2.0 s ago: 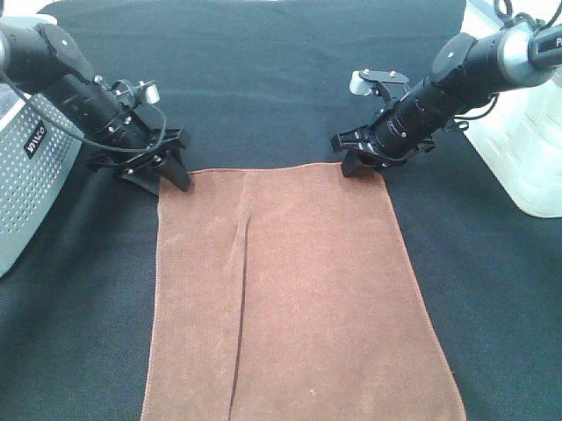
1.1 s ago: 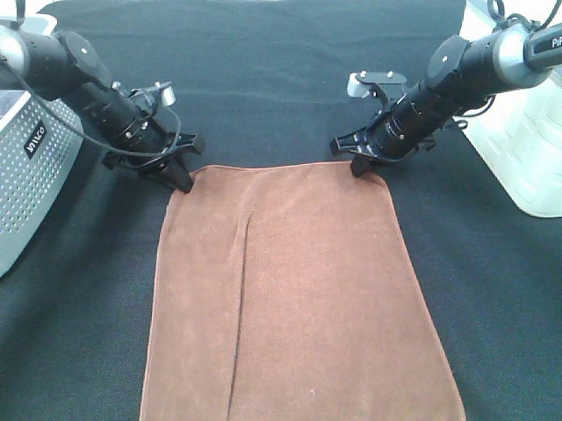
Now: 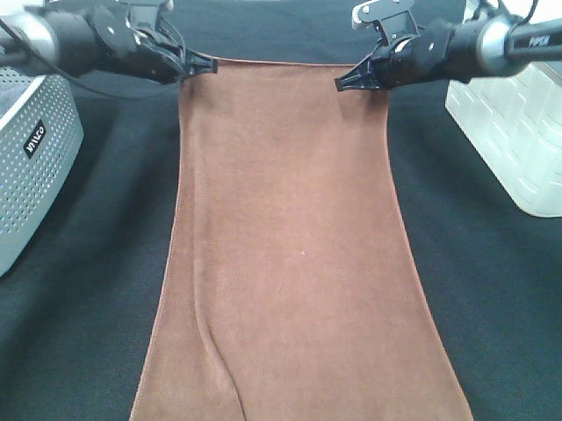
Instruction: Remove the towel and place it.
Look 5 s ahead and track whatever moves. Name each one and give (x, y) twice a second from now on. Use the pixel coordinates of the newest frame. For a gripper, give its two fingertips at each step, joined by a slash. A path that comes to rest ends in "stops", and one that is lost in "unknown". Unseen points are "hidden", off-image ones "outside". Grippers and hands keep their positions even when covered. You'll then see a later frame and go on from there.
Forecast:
brown towel: (293, 258) (295, 261) (295, 266) (295, 275) stops
left gripper: (195, 80)/(191, 82) (204, 106)/(200, 109) (209, 114)/(205, 117) (213, 124)/(199, 127) (214, 112)/(186, 116) (203, 103)/(172, 107) (197, 106)/(166, 109) (205, 89)/(175, 91) (195, 57)/(160, 62) outside outside
right gripper: (362, 91)/(366, 93) (359, 102)/(364, 104) (357, 117)/(362, 118) (352, 127)/(366, 130) (349, 116)/(378, 122) (354, 104)/(385, 111) (357, 101)/(385, 104) (362, 84)/(389, 86) (370, 39)/(402, 36) outside outside

